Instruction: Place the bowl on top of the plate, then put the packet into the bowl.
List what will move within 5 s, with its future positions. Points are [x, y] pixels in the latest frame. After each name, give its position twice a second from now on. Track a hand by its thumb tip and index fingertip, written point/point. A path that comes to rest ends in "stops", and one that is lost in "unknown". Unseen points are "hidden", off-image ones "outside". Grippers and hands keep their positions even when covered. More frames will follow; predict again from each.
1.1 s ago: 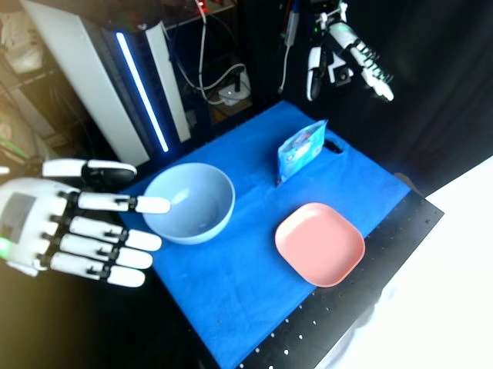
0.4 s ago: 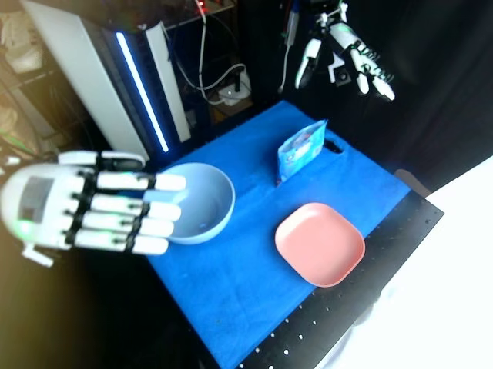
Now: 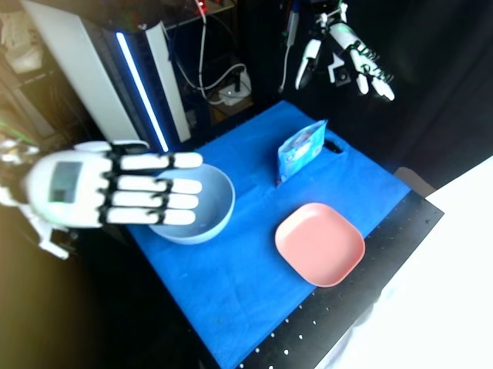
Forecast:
light blue bowl: [190, 203] [190, 203] [190, 203] [190, 207] [191, 211] [195, 219] [213, 241] [273, 228] [293, 226] [312, 225] [331, 224]
left robot hand: [148, 147]/[201, 160] [147, 165]/[206, 184] [168, 171]/[214, 186] [173, 174]/[211, 188] [179, 177]/[208, 190] [188, 182]/[209, 194] [209, 195]/[231, 205] [260, 184]/[278, 191] [279, 181]/[300, 190] [298, 179]/[322, 189] [317, 176]/[344, 188]

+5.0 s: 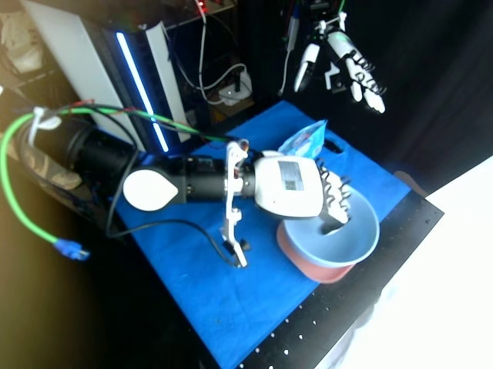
blue wet wipes packet: [300, 151] [300, 151] [300, 151] [300, 151] [296, 148] [301, 136] [314, 142] [326, 164] [342, 184] [349, 224] [349, 224]
left robot hand: [317, 176]/[344, 188] [287, 165]/[344, 182] [237, 143]/[297, 166] [189, 125]/[244, 151] [183, 130]/[231, 152] [185, 136]/[231, 159] [185, 142]/[231, 168] [186, 147]/[230, 174] [190, 148]/[235, 170] stops
right robot hand: [297, 91]/[358, 100] [297, 91]/[361, 97] [292, 98]/[362, 103] [280, 109]/[349, 121] [278, 128]/[304, 154] [296, 121]/[300, 150] [309, 124]/[315, 158] [321, 141]/[329, 181] [327, 161]/[344, 203] [299, 169]/[376, 214] [305, 131]/[385, 149]

